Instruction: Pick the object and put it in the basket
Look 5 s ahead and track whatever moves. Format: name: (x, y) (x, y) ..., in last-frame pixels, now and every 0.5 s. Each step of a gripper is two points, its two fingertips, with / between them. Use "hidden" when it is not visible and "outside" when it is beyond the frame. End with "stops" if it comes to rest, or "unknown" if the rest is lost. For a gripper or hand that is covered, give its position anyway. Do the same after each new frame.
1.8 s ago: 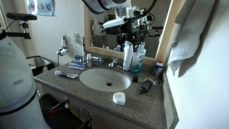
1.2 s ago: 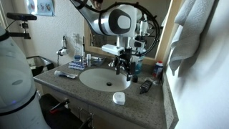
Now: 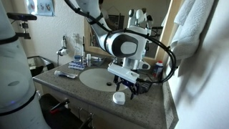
small white plastic case: (119, 98) (119, 98) (119, 98) (119, 98) (119, 98) (119, 98) (119, 98) (120, 98) (121, 94) (119, 84) (113, 72)
gripper: (131, 98)/(118, 91) (128, 100)/(114, 94) (128, 99)/(113, 94) (125, 99)/(111, 93) (126, 99)/(112, 95) (127, 99)/(113, 95) (126, 100)/(112, 96) (126, 101)/(115, 98) (128, 99)/(117, 95) (123, 85)/(113, 82) (115, 70)/(105, 69)

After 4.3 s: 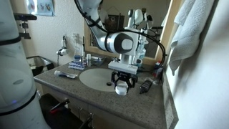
small white plastic case: (121, 89) (115, 78) (110, 66) (105, 57) (103, 54) (102, 54) (102, 54) (103, 56) (103, 58) stops
gripper: (127, 92)/(116, 89) (118, 77)/(108, 75) (112, 64)/(103, 64) (109, 57)/(101, 58) (107, 55)/(99, 56) (106, 54)/(99, 56) (104, 55)/(99, 56) (105, 55)/(100, 57) (106, 55)/(100, 56) (107, 55)/(100, 56) (109, 53)/(102, 54)

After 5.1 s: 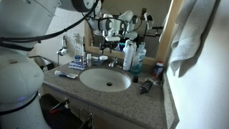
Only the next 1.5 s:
gripper: (110, 53)/(103, 54) (117, 52)/(109, 53) (116, 52)/(106, 51) (115, 48)/(105, 47)

